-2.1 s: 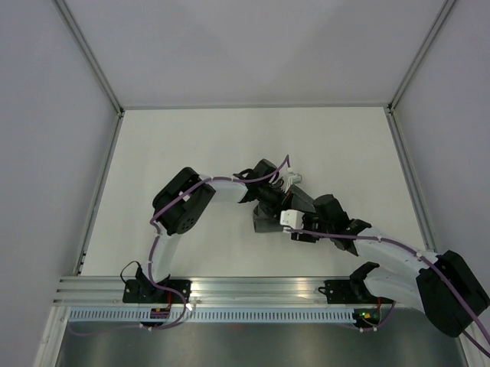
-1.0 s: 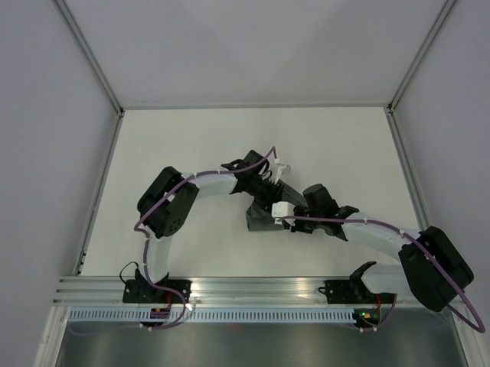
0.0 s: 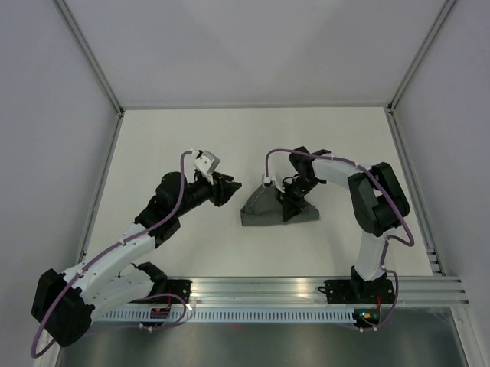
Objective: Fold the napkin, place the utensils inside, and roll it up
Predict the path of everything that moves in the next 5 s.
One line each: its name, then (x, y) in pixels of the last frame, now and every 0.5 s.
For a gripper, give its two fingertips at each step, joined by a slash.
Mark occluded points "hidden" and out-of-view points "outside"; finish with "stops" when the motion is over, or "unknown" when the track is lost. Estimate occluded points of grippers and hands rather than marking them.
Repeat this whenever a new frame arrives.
dark grey cloth napkin: (276, 209) (276, 209) (277, 210) (277, 210) (278, 210) (282, 212) (285, 214) (285, 213) (283, 212) stops
robot's left gripper: (234, 178)/(241, 183) (262, 209)/(267, 220) (275, 219)/(279, 234) (279, 216)/(282, 229) (283, 223)/(283, 223) (286, 223)/(286, 224) (286, 220)/(286, 221) (288, 218)/(288, 218) (287, 218)/(287, 218) (285, 217)/(286, 220) (279, 213)/(284, 217)
robot's right gripper: (284, 220)/(284, 217) (283, 221)/(283, 219) (283, 223)/(283, 222) (283, 223)/(284, 222) (284, 223)/(285, 221) (287, 212)/(291, 205) (310, 186)/(317, 176) (304, 220)/(309, 205) (292, 230)/(293, 213) (290, 222)/(291, 214) (289, 220)/(289, 216)

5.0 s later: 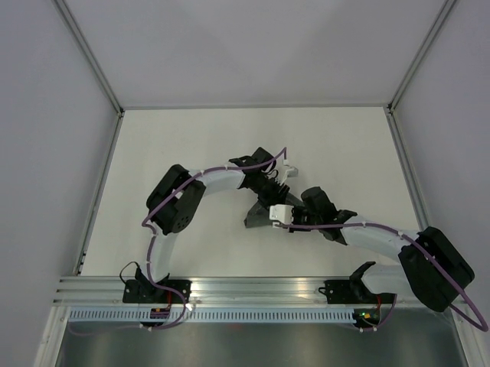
dark grey cloth napkin: (280, 212) (276, 209) (274, 205) (274, 203) (274, 203) (275, 203) (279, 204) (285, 207) (286, 214) (285, 218) (283, 222)
robot's left gripper: (280, 214)/(284, 218) (259, 192)/(266, 196) (253, 199)/(261, 206) (269, 208)/(276, 220) (275, 208)/(279, 220) (277, 209)/(278, 212) (281, 212)/(281, 212) (286, 216)/(286, 216) (288, 217)/(288, 217) (289, 224)/(289, 224) (288, 227)/(288, 228)
robot's right gripper: (289, 220)/(290, 216) (286, 217)/(286, 214) (282, 212)/(282, 210) (282, 211)/(282, 209) (282, 210)/(282, 209) (282, 210)/(282, 209) (284, 212)/(285, 205) (303, 187)/(307, 179) (317, 204)/(323, 190) (295, 228)/(298, 208) (290, 230)/(291, 218)

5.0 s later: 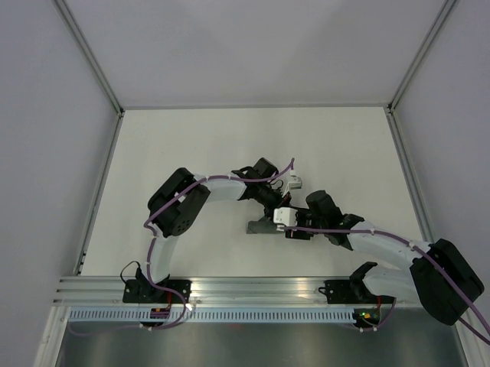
robot's left gripper: (288, 227)/(288, 228) (286, 225)/(288, 229) (275, 217)/(279, 221) (258, 193)/(263, 199) (260, 194)/(267, 202) (283, 210)/(288, 221) (284, 217)/(287, 231) (286, 220)/(287, 224) (288, 221)/(289, 225) stops
robot's right gripper: (290, 230)/(291, 217) (290, 229)/(290, 224) (289, 228)/(288, 223) (291, 226)/(290, 221) (290, 225)/(290, 222) (291, 225)/(290, 222) (291, 225)/(290, 223) (291, 226)/(291, 223) (293, 221)/(295, 213) (312, 181)/(318, 172) (316, 215)/(320, 198)

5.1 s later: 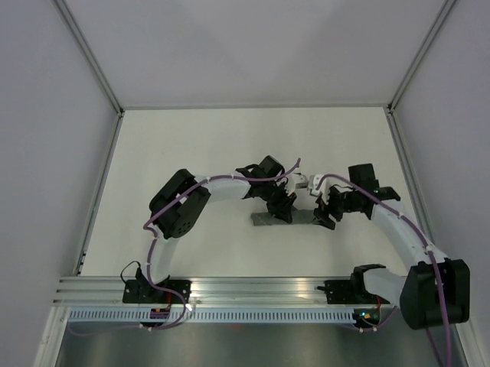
dark grey cloth napkin: (289, 218) (287, 219) (286, 222) (286, 222) (284, 222) (281, 220) (279, 217) (279, 216) (280, 216) (282, 216) (285, 214)
robot's left gripper: (289, 219)/(290, 222) (287, 222)/(288, 224) (286, 225)/(287, 227) (285, 221)/(287, 225) (272, 201)/(276, 205) (245, 188)/(253, 193) (242, 195)/(250, 201) (265, 213)/(272, 223) (277, 212)/(281, 222) (280, 210)/(283, 221) (283, 211)/(286, 218)
robot's right gripper: (312, 221)/(316, 202) (297, 227)/(299, 208) (294, 227)/(294, 217) (294, 226)/(294, 219) (293, 225)/(293, 219) (289, 224)/(289, 218) (286, 221)/(286, 216) (286, 220)/(286, 216) (286, 219)/(286, 215) (287, 219)/(287, 216) (289, 220)/(290, 212)

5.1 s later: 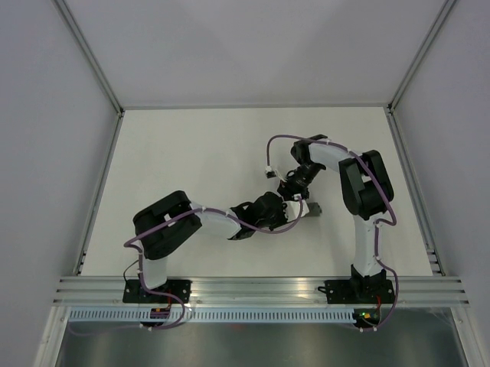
dark grey cloth napkin: (286, 214) (291, 207) (296, 202) (300, 198) (303, 195) (305, 193) (305, 192) (305, 190) (305, 187) (307, 178) (310, 168)
robot's left gripper: (284, 210)/(286, 217) (288, 203)/(293, 208) (294, 198)/(299, 202) (298, 195)/(305, 197) (300, 194)/(307, 195) (302, 192)/(308, 193) (302, 191)/(308, 191) (301, 191)/(311, 192) (299, 195)/(311, 197) (293, 185)/(306, 187) (268, 178)/(281, 179)
robot's right gripper: (289, 219)/(291, 211) (293, 181)/(301, 171) (305, 175)/(317, 169) (307, 182)/(320, 178) (309, 187)/(323, 184) (306, 185)/(321, 184) (305, 183)/(314, 184) (306, 181)/(310, 182) (306, 179)/(310, 179) (308, 169)/(312, 169) (311, 159)/(315, 158)

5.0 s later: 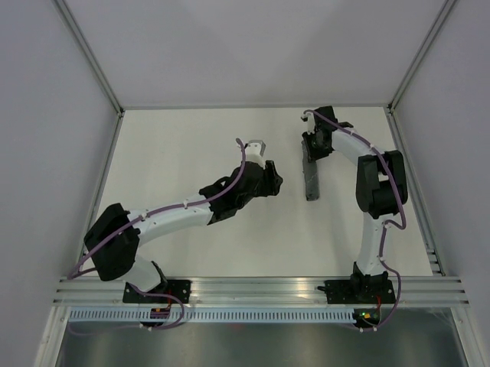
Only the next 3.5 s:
robot's right gripper: (311, 160)/(315, 159) (310, 155)/(316, 153) (309, 156)/(317, 153) (308, 156)/(317, 153) (310, 156)/(320, 154) (309, 157)/(319, 155) (309, 155)/(319, 153) (313, 145)/(324, 143)

